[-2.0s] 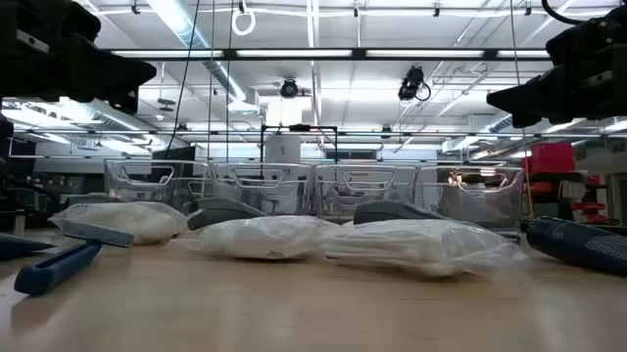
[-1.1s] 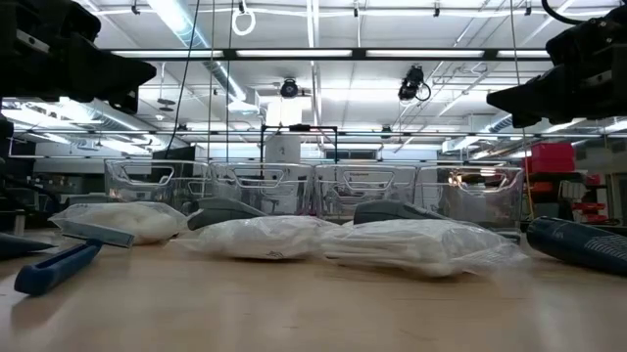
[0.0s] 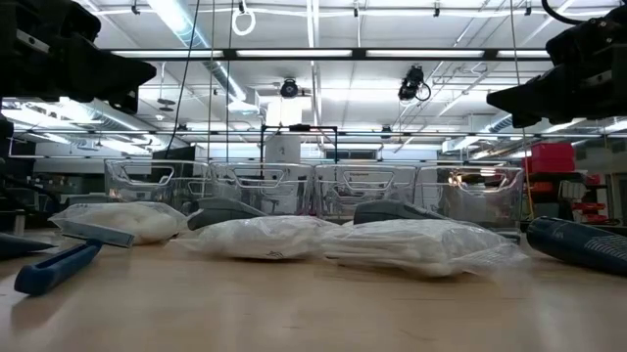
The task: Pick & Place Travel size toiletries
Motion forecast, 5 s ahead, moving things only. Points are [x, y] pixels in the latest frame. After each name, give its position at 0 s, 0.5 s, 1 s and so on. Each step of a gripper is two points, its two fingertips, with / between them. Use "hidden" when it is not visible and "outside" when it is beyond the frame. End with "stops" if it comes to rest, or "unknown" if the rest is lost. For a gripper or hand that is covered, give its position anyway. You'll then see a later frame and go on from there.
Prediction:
robot's left gripper: [155, 75]/[151, 72] [155, 75]/[151, 72] [155, 75]/[151, 72] [155, 75]/[151, 72] [153, 58]/[149, 55] [158, 55]/[155, 51] outside outside outside outside [197, 25]/[195, 20]

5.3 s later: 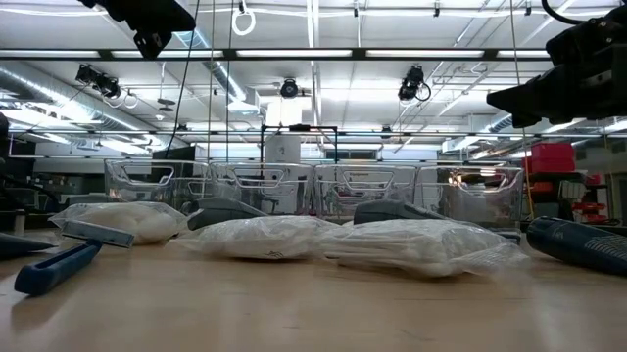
robot's left gripper: [195, 29]/[193, 24] [200, 36]/[199, 31] [222, 35]/[222, 30] [217, 46]/[217, 41] [189, 94]/[188, 90] [180, 107]/[179, 104] [129, 146]/[128, 144] [124, 152]/[124, 149] [124, 160]/[128, 150] [105, 176]/[110, 168] [108, 173]/[111, 167]

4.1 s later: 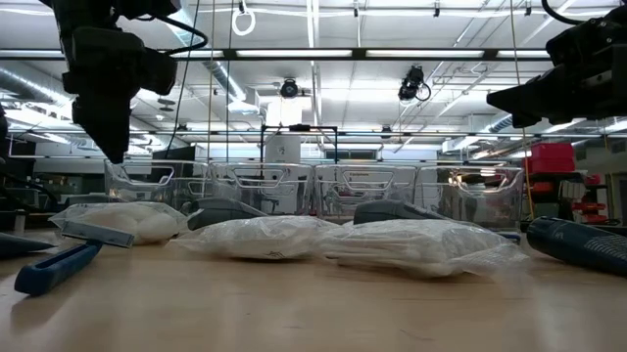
robot's left gripper: [117, 162]/[123, 151] [109, 175]/[114, 167] [108, 173]/[112, 167] [111, 174]/[115, 167] [105, 191]/[109, 187] [111, 194]/[118, 190] [118, 208]/[130, 203] [107, 217]/[117, 216] [98, 224]/[103, 226] [109, 224]/[110, 224] [101, 229]/[104, 230]

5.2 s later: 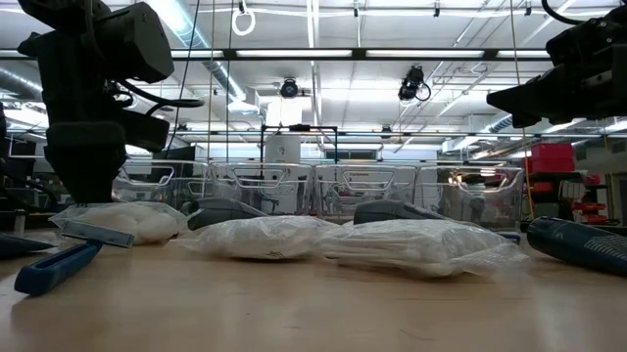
grey deodorant stick: [118, 213] [118, 213] [119, 213] [120, 213] [134, 192] [148, 172] [175, 133] [194, 109] [224, 73] [224, 68] [208, 55]
robot's left gripper: [101, 229]/[104, 230] [102, 229]/[104, 229] [103, 229]/[105, 229] [102, 229]/[103, 229] [108, 216]/[108, 213] [136, 187]/[135, 179] [165, 151]/[163, 138] [186, 128]/[183, 111] [214, 94]/[212, 75] [215, 86]/[214, 67] [197, 72]/[198, 55]

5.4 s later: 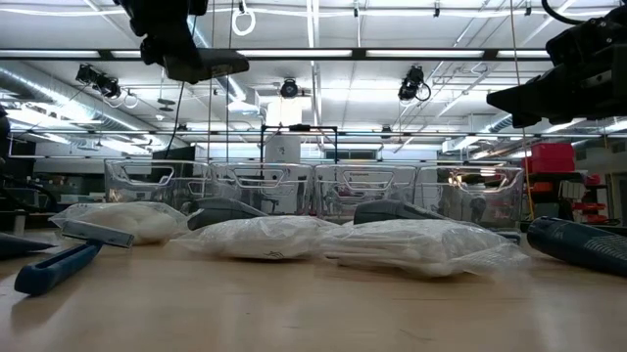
grey deodorant stick: [205, 65] [193, 90] [181, 113] [167, 147] [160, 158] [157, 212] stops
robot's left gripper: [196, 83]/[200, 70] [182, 106]/[191, 101] [169, 124]/[180, 120] [153, 154]/[165, 153] [146, 162]/[160, 161] [146, 162]/[161, 161] [162, 142]/[177, 139] [175, 129]/[189, 124] [191, 115]/[199, 103] [189, 104]/[193, 87] [203, 96]/[206, 76]

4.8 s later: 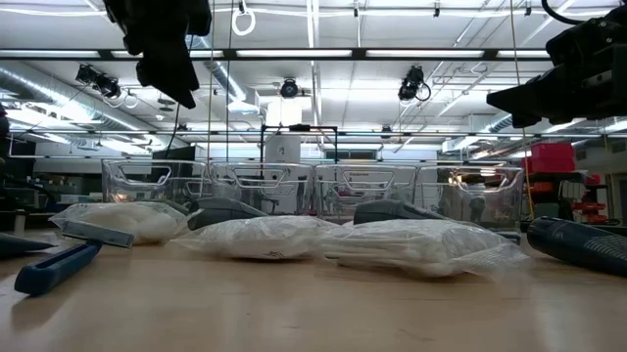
robot's left gripper: [191, 106]/[194, 88] [223, 81]/[228, 58] [226, 108]/[236, 85] [224, 114]/[238, 93] [219, 148]/[237, 133] [219, 163]/[238, 149] [231, 164]/[252, 152] [236, 170]/[258, 157] [218, 207]/[240, 195] [215, 216]/[236, 208] [230, 211]/[253, 201]

